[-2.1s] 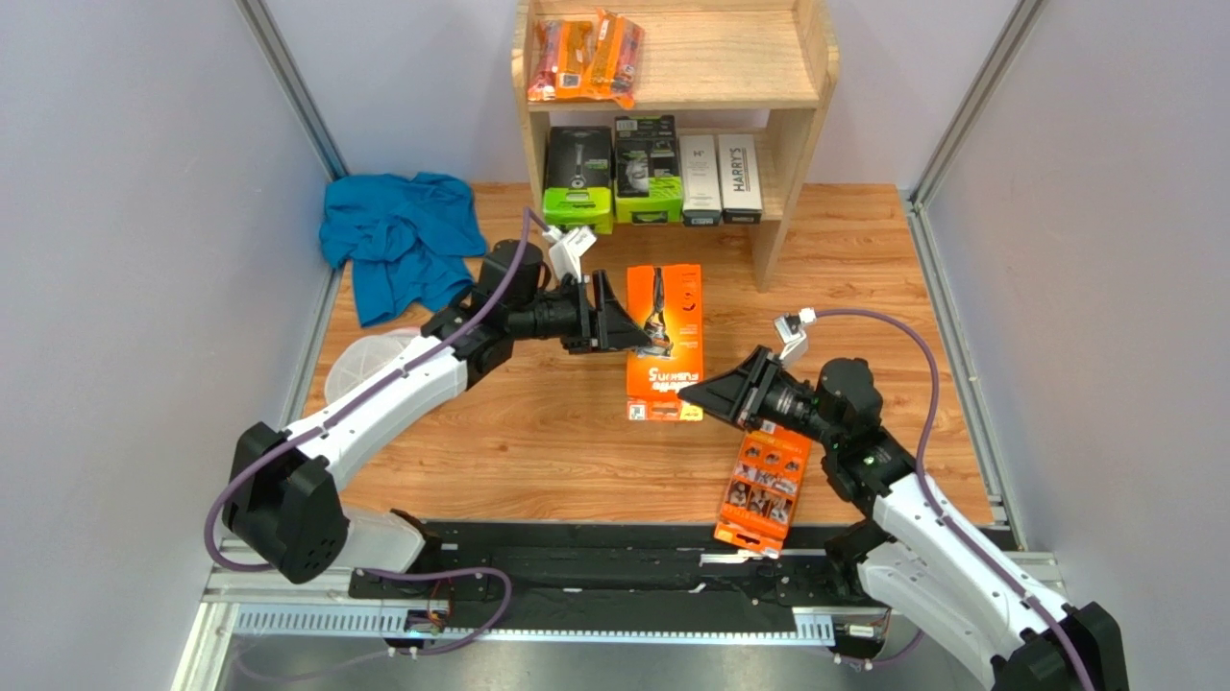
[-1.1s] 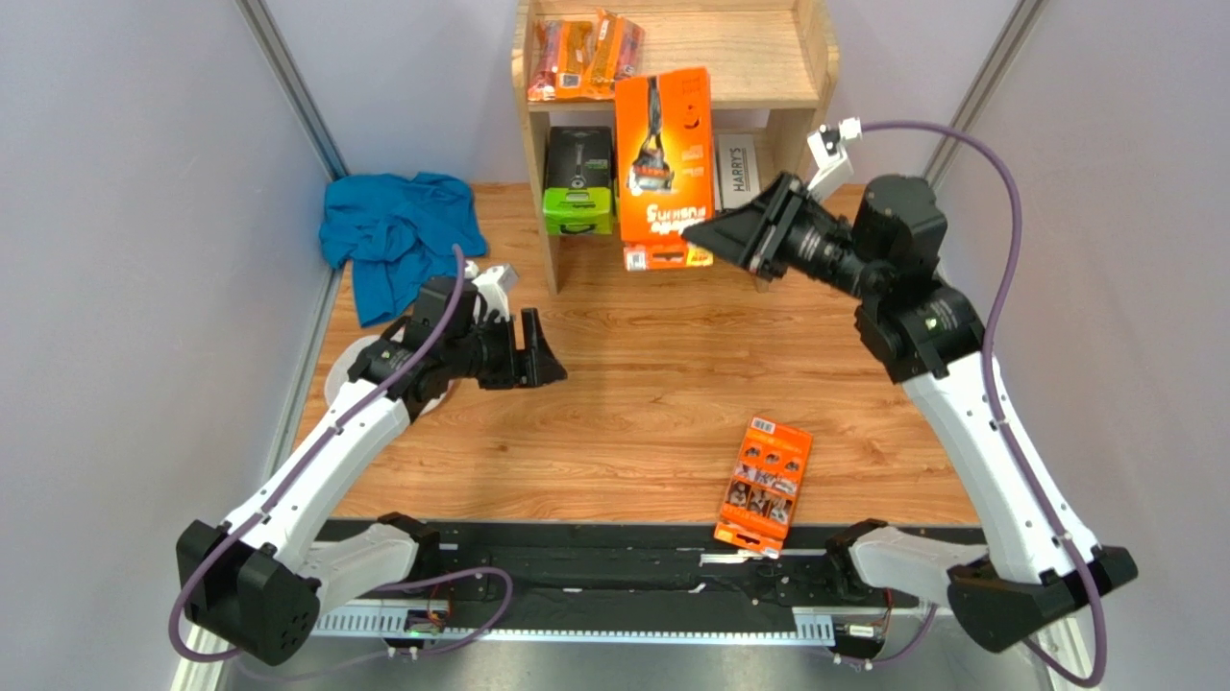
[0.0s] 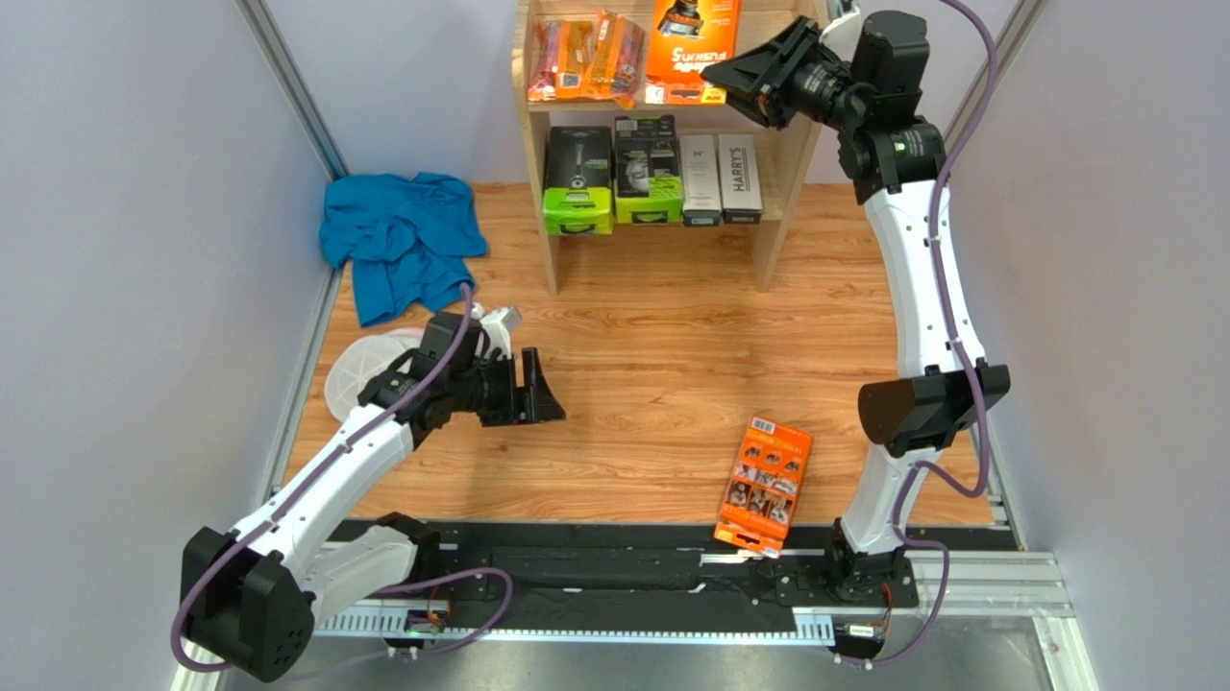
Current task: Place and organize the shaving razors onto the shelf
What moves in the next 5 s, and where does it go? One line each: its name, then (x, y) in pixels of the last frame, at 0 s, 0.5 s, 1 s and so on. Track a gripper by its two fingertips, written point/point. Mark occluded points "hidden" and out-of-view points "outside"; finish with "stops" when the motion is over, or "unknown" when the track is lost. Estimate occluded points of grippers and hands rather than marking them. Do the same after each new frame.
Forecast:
orange razor box with razor picture: (692, 29) (686, 48) (685, 55) stops
orange razor box with small photos: (763, 486) (763, 486) (763, 486) (763, 486) (763, 486) (763, 486) (763, 486) (760, 484) (741, 470) (719, 464) (709, 458)
robot's left gripper: (534, 417)/(563, 414) (537, 419)/(565, 416) (535, 427)/(563, 423) (536, 429)/(563, 426) (539, 429)/(566, 425) (551, 421)/(577, 417) (595, 421)/(622, 419) (657, 413)/(683, 409) (674, 423)/(701, 420) (673, 443)/(700, 437) (685, 444)/(707, 435)
robot's right gripper: (711, 71)/(715, 80) (703, 88)/(707, 98) (699, 88)/(703, 98) (695, 81)/(707, 109) (728, 131)/(749, 167) (774, 316)/(813, 345) (783, 430)/(824, 457) (778, 470)/(816, 502) (757, 461)/(782, 484) (731, 451)/(750, 467) (717, 451)/(736, 463)

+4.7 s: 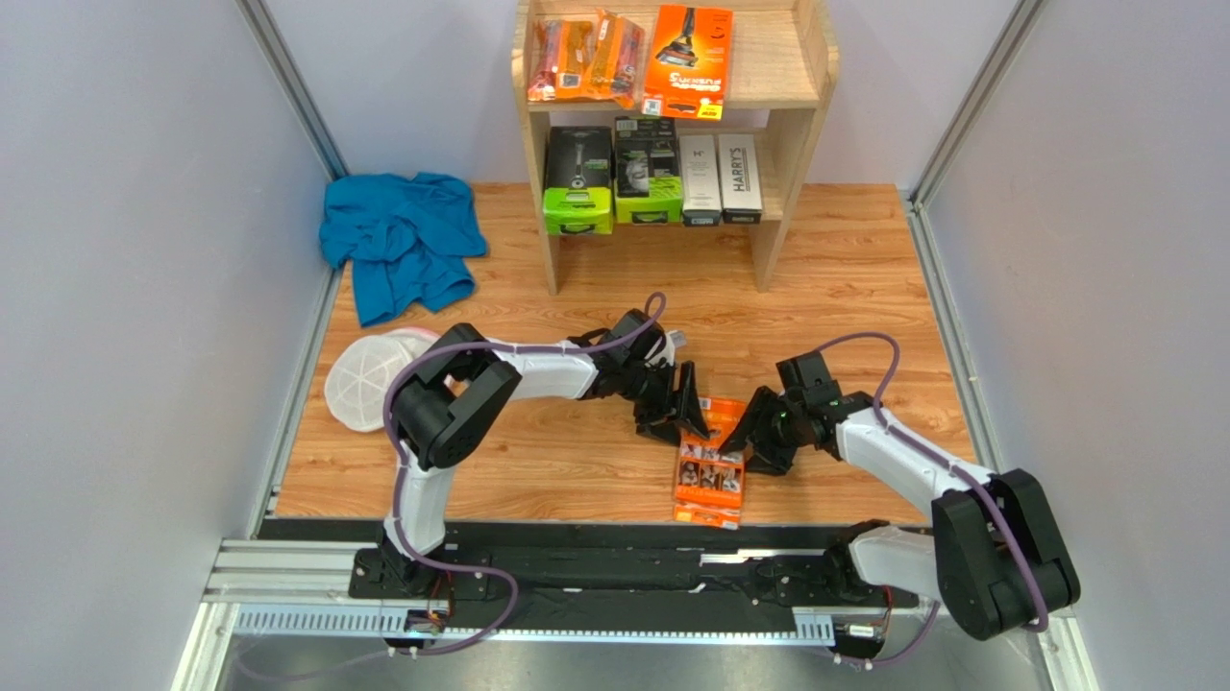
orange razor box with small photos: (711, 463) (707, 453) (701, 444) (698, 442) (699, 452) (701, 464) (704, 464) (720, 463) (687, 466) (697, 458) (715, 464)
robot's left gripper: (684, 445)/(710, 438) (691, 434)/(709, 424) (696, 418)/(714, 413) (687, 424)/(706, 423) (678, 437)/(698, 437) (648, 473)/(678, 475) (671, 470)/(698, 461) (685, 474)/(704, 458) (656, 450)/(679, 431) (684, 433)/(706, 420) (687, 459)/(708, 448)
robot's right gripper: (719, 450)/(739, 464) (719, 451)/(736, 463) (716, 445)/(726, 452) (716, 447)/(722, 451) (717, 456)/(728, 465) (715, 426)/(750, 457) (700, 429)/(732, 457) (706, 417)/(729, 437) (698, 452)/(721, 469) (710, 458)/(729, 475) (734, 449)/(749, 464)

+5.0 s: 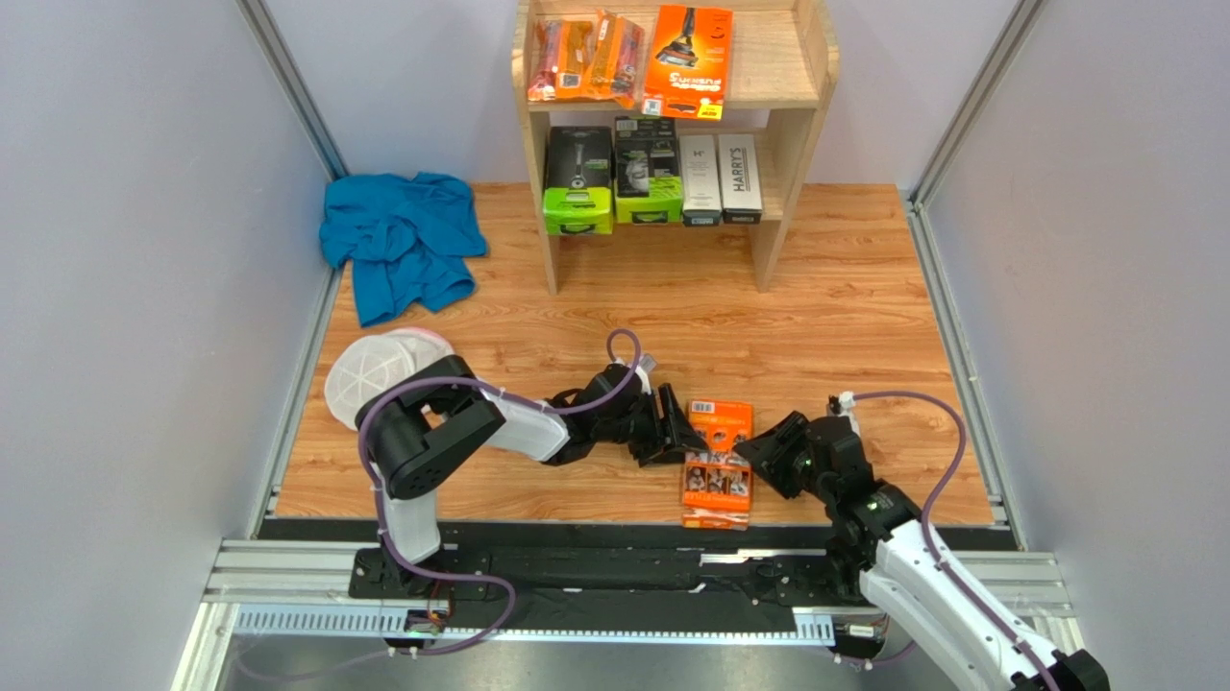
orange razor box with small photos: (717, 464) (720, 460) (720, 458) (717, 459) (717, 459) (718, 459) (709, 453) (703, 442) (707, 430) stops
robot's left gripper: (687, 460)/(708, 449) (685, 465)/(706, 453) (681, 469)/(700, 456) (666, 466)/(687, 454) (640, 445)/(668, 439) (642, 432)/(670, 427) (642, 441)/(669, 436) (661, 443)/(685, 437) (678, 440)/(697, 433) stops
robot's right gripper: (735, 449)/(748, 464) (733, 442)/(743, 451) (700, 450)/(707, 455) (722, 454)/(744, 471) (749, 483)/(778, 514) (760, 475)/(788, 507) (736, 467)/(762, 493) (719, 462)/(738, 485) (719, 464)/(733, 482) stops

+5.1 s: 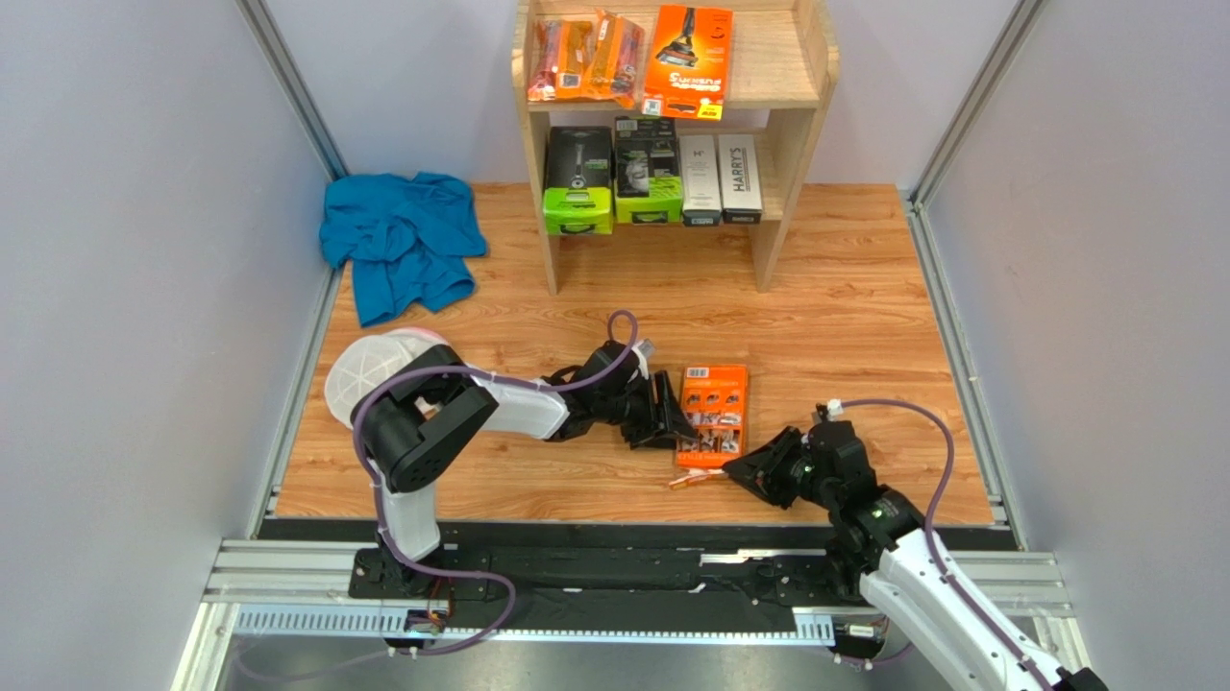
orange razor box with small photos: (711, 424) (705, 415) (705, 415) (704, 418) (703, 420) (702, 426) (703, 428) (705, 423) (707, 426) (705, 359) (679, 274)
robot's left gripper: (676, 446)/(697, 438) (663, 460)/(685, 451) (673, 470)/(692, 455) (684, 469)/(693, 460) (687, 468)/(687, 468) (685, 464)/(685, 464) (685, 464)/(685, 464) (686, 459)/(686, 459) (640, 456)/(673, 446) (587, 457)/(627, 444) (582, 466)/(623, 456)
robot's right gripper: (725, 468)/(729, 473) (725, 465)/(727, 467) (724, 459)/(732, 469) (725, 434)/(753, 463) (724, 433)/(751, 464) (715, 442)/(737, 476) (712, 440)/(730, 472) (714, 439)/(717, 446) (716, 442)/(720, 449) (720, 389)/(727, 395) (702, 310)/(709, 314)

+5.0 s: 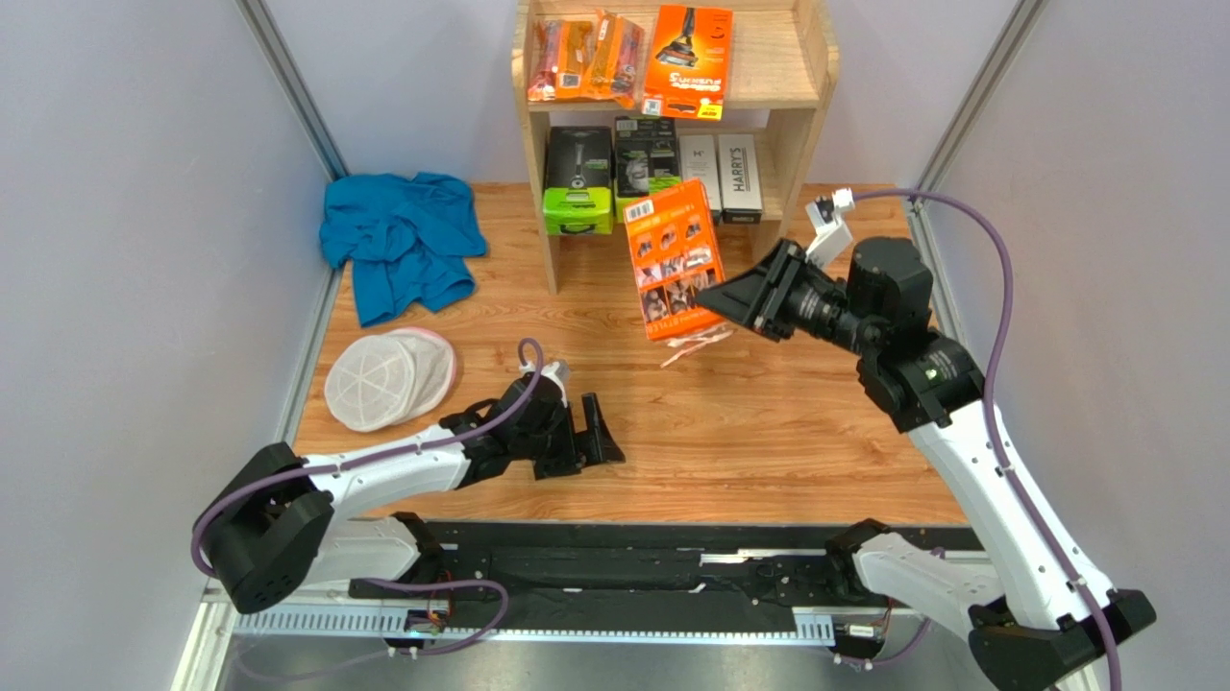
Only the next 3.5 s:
orange razor box with small photos: (676, 267) (707, 142) (752, 69) (775, 44) (771, 55) (769, 67) stops
robot's right gripper: (699, 297)/(706, 301) (720, 174)/(726, 179) (776, 95)/(780, 104) (796, 76)/(799, 87) (789, 72)/(791, 84) (788, 58)/(792, 89) (788, 62)/(798, 112) (799, 125)/(819, 172)

